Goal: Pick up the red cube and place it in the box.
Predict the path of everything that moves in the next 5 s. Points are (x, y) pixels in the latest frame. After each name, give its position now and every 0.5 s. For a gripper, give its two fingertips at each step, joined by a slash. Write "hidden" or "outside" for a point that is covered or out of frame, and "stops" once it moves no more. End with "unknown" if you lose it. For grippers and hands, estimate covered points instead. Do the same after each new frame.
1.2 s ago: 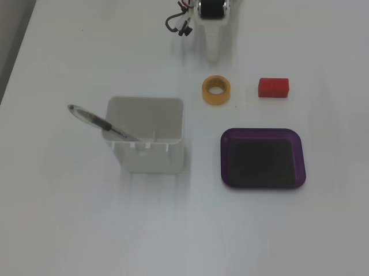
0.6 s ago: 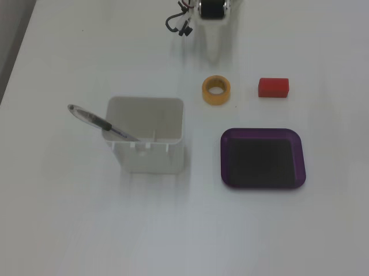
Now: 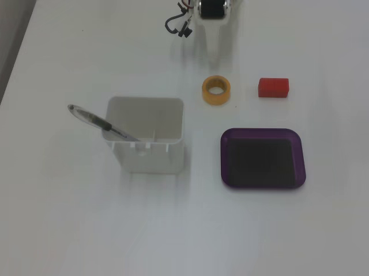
red cube: (273, 88) (273, 88) (273, 88) (273, 88) (273, 88) (273, 88) (277, 89) (294, 92) (311, 95) (304, 116) (288, 138)
gripper: (212, 57)/(212, 57) (212, 60)/(212, 60) (225, 50)/(225, 51) (259, 56)/(259, 72) (269, 68)/(267, 85) (272, 72)/(271, 90) (281, 77)/(282, 94) (279, 76)/(280, 80) (313, 83)/(315, 86) (302, 123)/(304, 126) (299, 133)/(301, 136)

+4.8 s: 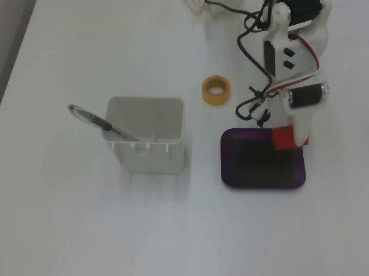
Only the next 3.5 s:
red cube: (290, 137) (285, 140) (273, 144) (276, 148) stops
gripper: (298, 132)/(300, 135) (293, 135)/(295, 138) (281, 139)/(282, 142) (278, 140)/(280, 147) (278, 121)/(283, 138) (269, 50)/(273, 64) (219, 29)/(216, 36) (212, 51)/(209, 56)

